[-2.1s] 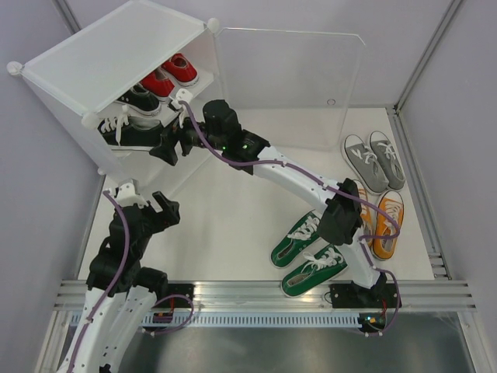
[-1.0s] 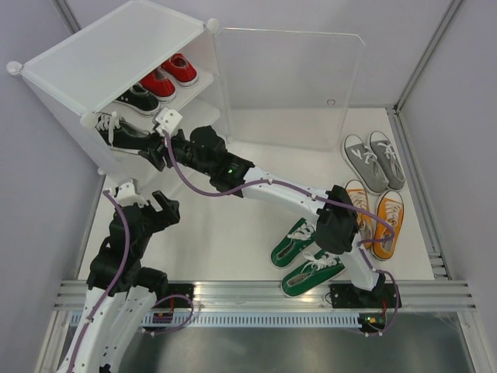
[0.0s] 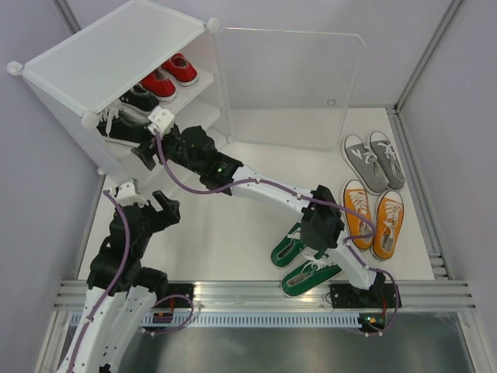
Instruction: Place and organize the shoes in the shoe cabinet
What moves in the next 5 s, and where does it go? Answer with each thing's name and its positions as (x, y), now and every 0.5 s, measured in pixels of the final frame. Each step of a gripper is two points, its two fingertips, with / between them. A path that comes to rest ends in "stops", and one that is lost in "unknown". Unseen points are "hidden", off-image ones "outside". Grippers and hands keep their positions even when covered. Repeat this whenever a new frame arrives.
black sneaker: (120, 127) (123, 129) (123, 129) (121, 128) (120, 128) (119, 128) (117, 124) (113, 120) (111, 118) stops
robot's left gripper: (153, 209)/(177, 201) (156, 199)/(179, 188) (160, 169)/(171, 162) (151, 149)/(151, 149) (141, 141)/(141, 141) (139, 143)/(146, 137) (158, 135)/(168, 129) (142, 129)/(152, 123) (142, 129)/(156, 121) (142, 127)/(158, 119) (144, 128)/(154, 123)
robot's right gripper: (133, 150)/(150, 129) (164, 147)/(187, 122) (242, 167)/(268, 151) (252, 187)/(277, 171) (254, 192)/(278, 175) (253, 194)/(277, 177) stops

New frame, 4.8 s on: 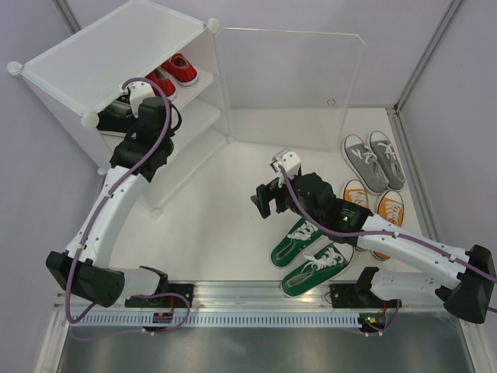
robot's left gripper: (147, 128)/(158, 123) (137, 127)/(148, 122) (167, 124)/(186, 118) (169, 102)/(194, 96) (152, 102)/(173, 94) (148, 111)/(167, 100) (145, 113)/(160, 101) (148, 109)/(151, 106) (140, 115)/(140, 115) (154, 118)/(166, 109) (163, 128)/(187, 118)
robot's right gripper: (252, 197)/(275, 180) (252, 197)/(275, 180) (252, 197)/(275, 180) (253, 197)/(276, 180) (255, 200)/(278, 184) (254, 204)/(277, 187) (253, 207)/(275, 190) (252, 209)/(273, 191) stops

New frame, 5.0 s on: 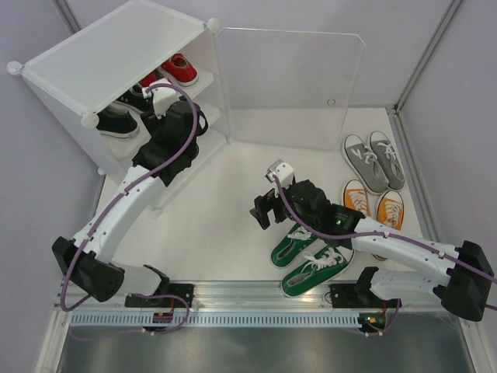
green sneaker: (317, 269) (317, 269) (317, 269) (317, 269) (318, 270) (303, 237) (250, 215) (245, 214) stops
robot's left gripper: (161, 127)/(184, 116) (197, 179)/(224, 179) (208, 206)/(229, 213) (207, 207)/(228, 215) (205, 207)/(227, 214) (203, 206)/(225, 212) (195, 207)/(219, 210) (204, 220)/(226, 220) (237, 222)/(251, 221) (244, 230)/(254, 228) (246, 232)/(249, 231)
robot's right gripper: (251, 211)/(272, 193) (268, 202)/(294, 193) (311, 231)/(338, 238) (318, 248)/(341, 258) (322, 260)/(324, 261) (305, 219)/(305, 219) (242, 202)/(242, 201) (240, 196)/(258, 183) (297, 190)/(322, 186) (303, 195)/(329, 192) (303, 195)/(328, 192)

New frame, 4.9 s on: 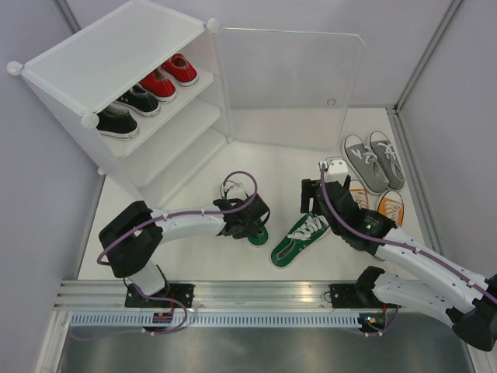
green sneaker: (245, 214) (235, 183) (217, 146) (202, 123) (201, 117) (200, 117) (200, 117) (200, 117) (200, 116) (200, 116) (198, 111)
robot's left gripper: (246, 232)/(252, 231) (239, 209)/(239, 209) (217, 163)/(217, 163) (202, 134)/(202, 134) (199, 129)/(202, 127) (193, 132)/(206, 123) (187, 127)/(208, 112) (200, 133)/(224, 119) (205, 144)/(227, 133) (204, 135)/(220, 127) (196, 125)/(211, 116)
robot's right gripper: (303, 194)/(328, 191) (302, 195)/(327, 192) (301, 195)/(326, 192) (301, 197)/(325, 193) (298, 198)/(323, 194) (297, 200)/(321, 196) (293, 204)/(316, 198) stops

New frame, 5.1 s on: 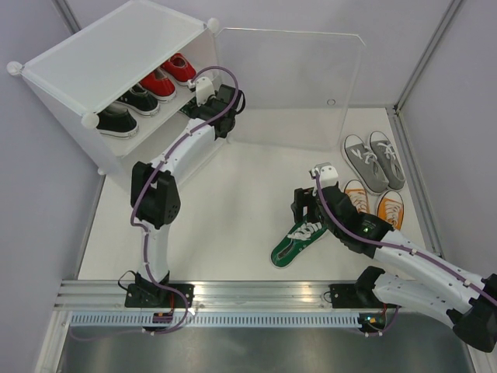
green sneaker: (198, 110) (196, 106) (195, 103) stops
green sneaker: (301, 239) (301, 239) (301, 239) (301, 239) (301, 239) (301, 239) (301, 239) (301, 239) (300, 238) (296, 236) (291, 234)
robot's left gripper: (196, 124)/(211, 116) (195, 121)/(210, 113) (195, 118)/(210, 111) (195, 113)/(213, 106) (199, 113)/(221, 105) (236, 138)/(262, 136) (260, 203)/(279, 212) (273, 230)/(288, 241) (273, 235)/(287, 247) (277, 248)/(289, 260) (276, 244)/(276, 244)
robot's right gripper: (292, 205)/(315, 200) (292, 206)/(315, 200) (292, 206)/(314, 201) (291, 207)/(314, 201) (291, 207)/(314, 201) (292, 205)/(315, 200) (300, 200)/(324, 195) (306, 199)/(330, 196) stops

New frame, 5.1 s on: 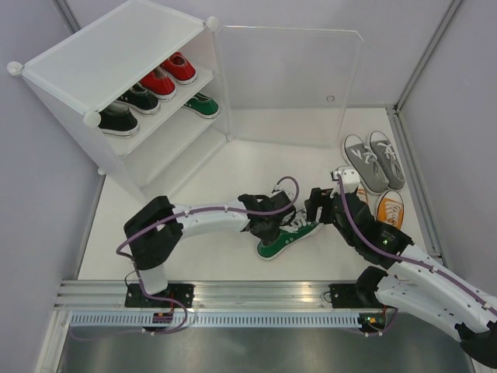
green sneaker: (290, 233) (246, 186) (197, 154) (188, 136) (185, 124) stops
robot's left gripper: (268, 236)/(268, 236) (232, 203)/(232, 203) (192, 173)/(192, 173) (182, 150)/(182, 150) (177, 136)/(177, 136) (181, 125)/(181, 125) (179, 133)/(186, 121) (180, 137)/(197, 116) (194, 142)/(213, 125) (196, 143)/(212, 129) (194, 142)/(208, 130)

